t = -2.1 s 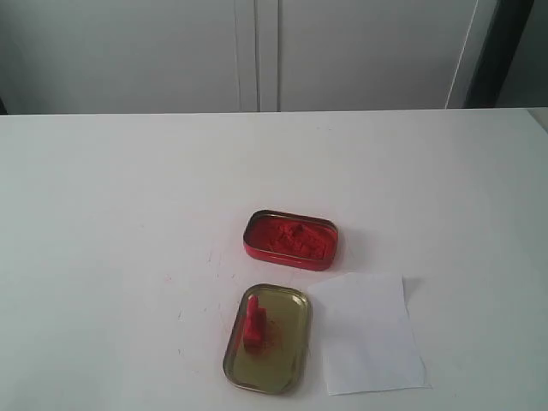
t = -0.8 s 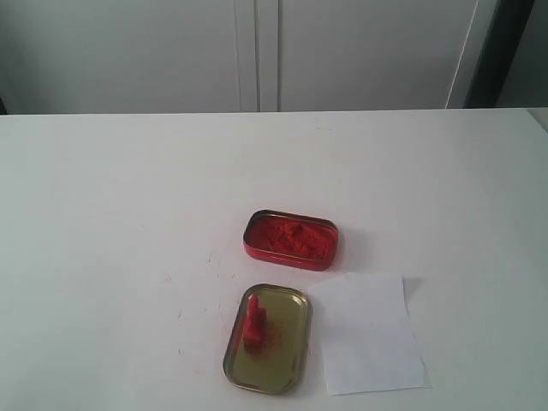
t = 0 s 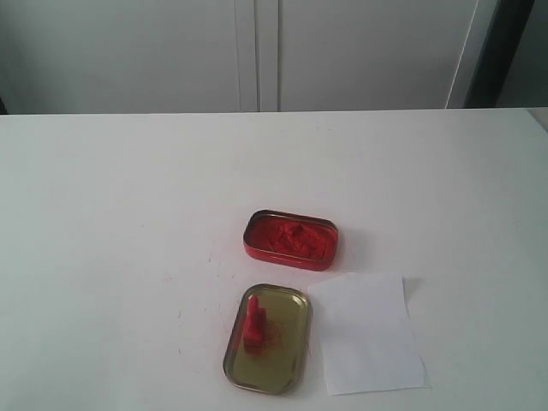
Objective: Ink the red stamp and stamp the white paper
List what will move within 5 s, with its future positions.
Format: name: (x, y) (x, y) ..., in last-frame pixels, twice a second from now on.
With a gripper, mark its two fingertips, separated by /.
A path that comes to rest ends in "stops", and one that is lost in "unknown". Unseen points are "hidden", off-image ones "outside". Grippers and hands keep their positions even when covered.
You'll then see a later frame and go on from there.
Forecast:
robot's right gripper: outside outside outside (520, 257)/(520, 257) (380, 295)/(380, 295) (271, 291)/(272, 291) (215, 304)/(215, 304) (250, 295)/(254, 295) (242, 299)/(261, 300) (248, 308)/(266, 309) (245, 319)/(263, 320)

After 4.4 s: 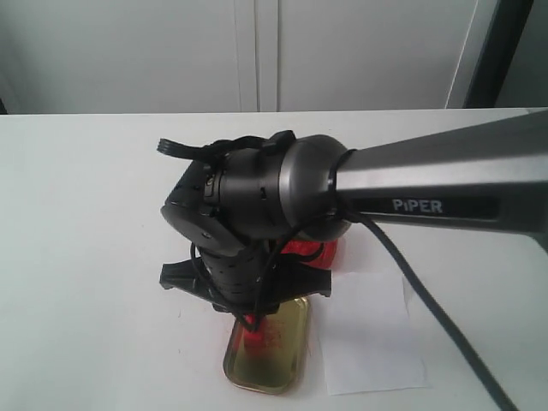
red stamp: (254, 326) (255, 327) (256, 327) (269, 297) (290, 247) (306, 220) (313, 228) (322, 236) stops
robot's right gripper: (247, 305)/(266, 306) (245, 317)/(263, 318) (248, 319)/(259, 319) (248, 297)/(259, 297) (271, 238)/(282, 237) (313, 198)/(322, 196) (307, 222)/(317, 222) (318, 236)/(327, 236) (320, 245)/(329, 246) (320, 254)/(329, 254) (320, 254)/(329, 253)

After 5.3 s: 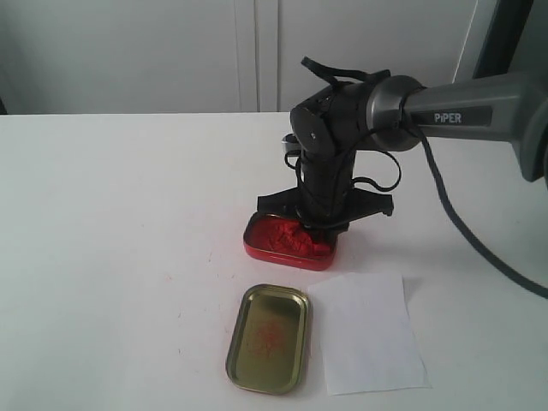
red stamp: (320, 236) (323, 239) (321, 232) (319, 220) (318, 215) (319, 213) (321, 213) (336, 234) (359, 270) (379, 304) (379, 320)
red ink tin: (291, 241) (293, 244) (290, 239) (287, 231) (286, 226) (288, 227) (291, 230) stops
robot's right gripper: (318, 248)/(327, 248) (318, 242)/(327, 242) (318, 233)/(327, 233) (316, 218)/(325, 219) (313, 214)/(322, 214) (314, 207)/(323, 208) (314, 205)/(324, 205) (319, 216)/(329, 216) (349, 255)/(360, 253) (378, 304)/(389, 302) (374, 317)/(385, 315)

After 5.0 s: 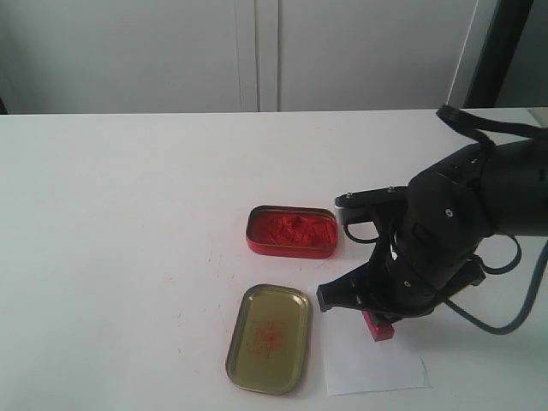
red stamp: (379, 320) (377, 324) (372, 317) (367, 314) (364, 319) stops
robot's right gripper: (374, 317)/(385, 315) (371, 321)/(382, 319) (373, 312)/(383, 311) (362, 310)/(373, 309) (358, 315)/(369, 315) (359, 331)/(369, 331) (360, 335)/(370, 335) (360, 336)/(371, 335) (360, 335)/(370, 335) (359, 333)/(369, 333) (356, 322)/(367, 322)

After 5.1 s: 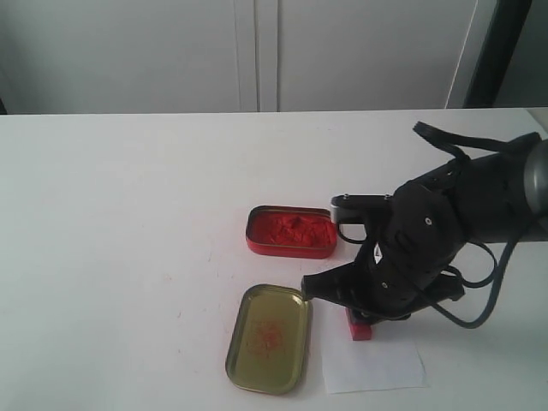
red stamp: (361, 319) (364, 318) (361, 301) (359, 288) (345, 238) (348, 208) (338, 206) (354, 215) (369, 226) (376, 231) (383, 239)
robot's right gripper: (356, 320)/(366, 320) (358, 315)/(369, 315) (356, 299)/(367, 299) (353, 287)/(364, 288) (337, 239)/(346, 242) (340, 204)/(347, 209) (333, 201)/(337, 207) (350, 205)/(355, 212) (365, 217)/(369, 224) (367, 223)/(372, 229) (367, 226)/(383, 246)

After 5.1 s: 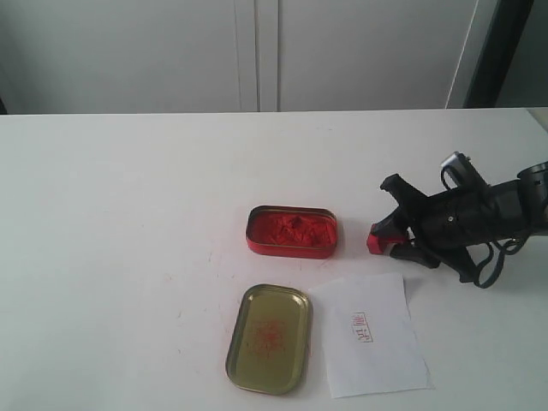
robot's right gripper: (367, 228)/(385, 249) (380, 220)/(401, 245) (398, 208)/(423, 229) (415, 230)/(416, 230) (465, 253)/(465, 253) (511, 248)/(511, 248) (544, 217)/(544, 217) outside outside outside outside

